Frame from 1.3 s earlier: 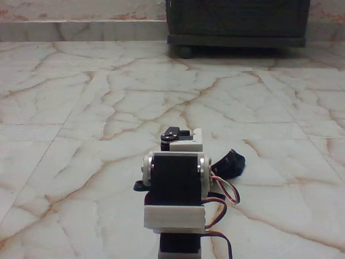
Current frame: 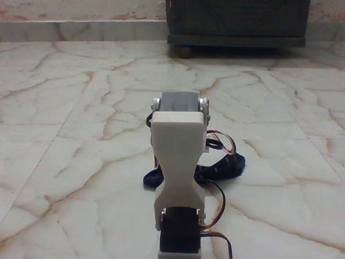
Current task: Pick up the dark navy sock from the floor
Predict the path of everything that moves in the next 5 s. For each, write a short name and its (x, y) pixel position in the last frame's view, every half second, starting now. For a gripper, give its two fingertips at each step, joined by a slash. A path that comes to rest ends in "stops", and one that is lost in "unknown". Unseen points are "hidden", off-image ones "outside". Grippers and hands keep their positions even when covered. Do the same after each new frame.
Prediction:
dark navy sock: (196, 172) (196, 172) (196, 172) (196, 172) (197, 173) (200, 170) (206, 161) (215, 150) (223, 139) (225, 134) (224, 133)
gripper: (193, 152)/(193, 152) (193, 169)/(193, 169) (195, 180)/(194, 176) (193, 199)/(192, 195) (194, 192)/(193, 191) (194, 180)/(194, 180) (202, 165)/(201, 165) (204, 139)/(204, 139) (204, 140)/(204, 140) (200, 131)/(200, 131) (200, 131)/(200, 131)

